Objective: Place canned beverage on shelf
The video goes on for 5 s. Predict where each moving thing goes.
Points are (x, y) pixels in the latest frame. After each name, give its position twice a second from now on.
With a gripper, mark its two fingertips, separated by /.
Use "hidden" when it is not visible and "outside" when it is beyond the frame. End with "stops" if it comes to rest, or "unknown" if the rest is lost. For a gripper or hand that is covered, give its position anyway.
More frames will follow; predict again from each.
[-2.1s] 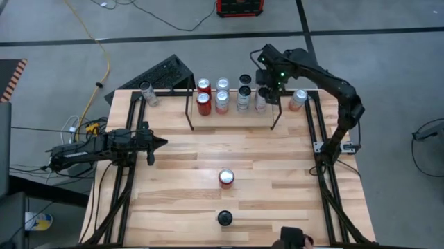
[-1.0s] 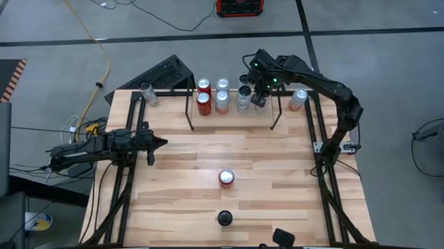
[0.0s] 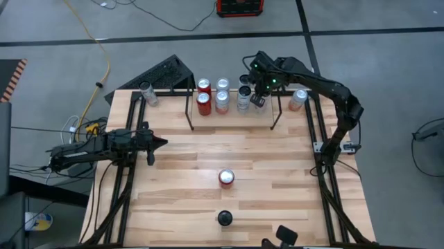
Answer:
robot's left gripper: (168, 141)/(168, 141) (168, 141)/(168, 141) (168, 141)/(168, 141) (168, 141)/(168, 141) (168, 141)/(168, 141) (168, 140)/(168, 140) (167, 134)/(167, 135) (163, 123)/(164, 123) (162, 120)/(162, 120) (185, 133)/(185, 133) (217, 149)/(214, 160)
robot's right gripper: (256, 93)/(256, 93) (257, 90)/(257, 90) (264, 100)/(264, 100) (267, 100)/(267, 100) (264, 115)/(264, 115) (246, 143)/(246, 143) (236, 158)/(236, 158) (236, 159)/(236, 159) (235, 152)/(235, 152) (235, 150)/(235, 150) (243, 149)/(243, 149)

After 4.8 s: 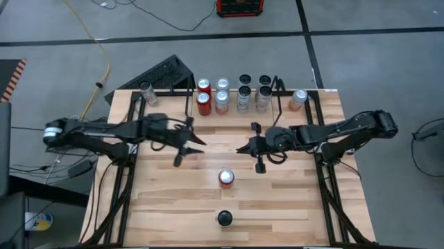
red soda can: (226, 179) (226, 179) (226, 179) (226, 179) (226, 175) (227, 170) (227, 166) (218, 132) (216, 119) stops
robot's left gripper: (205, 143)/(204, 149) (229, 158)/(223, 174) (235, 169)/(228, 185) (234, 169)/(227, 184) (234, 172)/(226, 187) (232, 172)/(226, 185) (234, 160)/(229, 173) (220, 119)/(221, 132) (219, 109)/(221, 121) (220, 107)/(223, 121) (218, 104)/(223, 119)

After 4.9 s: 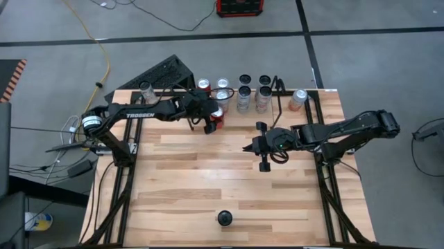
red soda can: (217, 118) (216, 118) (216, 118) (216, 118) (216, 118) (212, 117) (209, 116) (208, 116) (206, 116) (205, 116) (203, 116)
robot's left gripper: (218, 104)/(222, 119) (216, 99)/(221, 115) (190, 113)/(193, 127) (179, 134)/(179, 135) (179, 138)/(179, 138) stops
robot's right gripper: (243, 150)/(243, 150) (240, 143)/(240, 143) (225, 127)/(225, 127) (227, 119)/(227, 119) (224, 114)/(224, 114) (222, 112)/(222, 112) (217, 116)/(217, 116) (214, 114)/(214, 114) (214, 112)/(214, 112) (211, 111)/(211, 111) (210, 112)/(210, 112)

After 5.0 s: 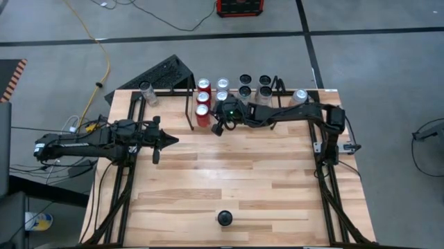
robot's left gripper: (179, 139)/(179, 139) (179, 137)/(179, 137) (189, 130)/(189, 130) (196, 121)/(196, 121) (199, 122)/(199, 122) (199, 120)/(199, 120) (200, 120)/(200, 120) (200, 119)/(200, 119) (199, 118)/(199, 118) (192, 120)/(192, 120) (179, 123)/(179, 123)
robot's right gripper: (210, 112)/(210, 112) (215, 111)/(215, 111) (211, 112)/(211, 112) (213, 117)/(213, 117) (214, 117)/(214, 117) (214, 118)/(214, 118) (215, 117)/(215, 117) (219, 114)/(219, 114) (229, 112)/(229, 112) (284, 86)/(284, 86) (297, 87)/(301, 87)

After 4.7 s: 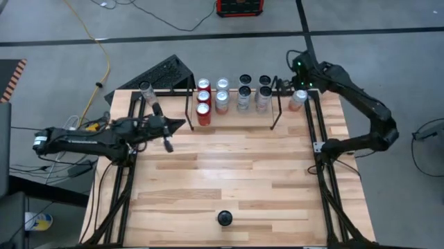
robot's left gripper: (186, 119)/(186, 119) (178, 122)/(178, 122) (178, 122)/(178, 122) (178, 122)/(178, 122) (177, 119)/(177, 119) (178, 120)/(178, 120) (177, 118)/(177, 118) (177, 117)/(177, 117) (180, 124)/(180, 124) stops
robot's right gripper: (292, 83)/(293, 83) (295, 90)/(302, 89) (291, 92)/(304, 87) (293, 101)/(302, 92) (299, 98)/(305, 88) (304, 99)/(311, 88) (299, 99)/(306, 89) (298, 80)/(310, 72) (294, 81)/(308, 83) (294, 91)/(308, 92) (296, 95)/(310, 99)

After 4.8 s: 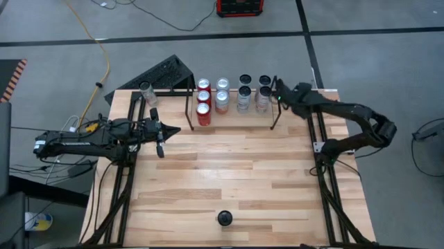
slim silver can with black lid: (243, 99) (243, 99) (243, 99) (243, 99) (243, 99) (243, 99) (245, 100) (254, 111) stops
robot's left gripper: (180, 128)/(180, 128) (180, 126)/(180, 126) (180, 126)/(180, 126) (180, 125)/(180, 125) (180, 125)/(180, 125) (180, 126)/(180, 126) (180, 125)/(180, 125) (180, 126)/(180, 126) (180, 126)/(180, 126) (178, 110)/(178, 110) (179, 111)/(179, 111)
robot's right gripper: (296, 93)/(310, 97) (295, 99)/(308, 104) (293, 93)/(306, 97) (295, 94)/(306, 98) (299, 97)/(303, 98) (285, 108)/(285, 108) (300, 92)/(300, 92) (301, 97)/(301, 97) (308, 105)/(308, 105) (306, 96)/(306, 96) (305, 73)/(305, 73)

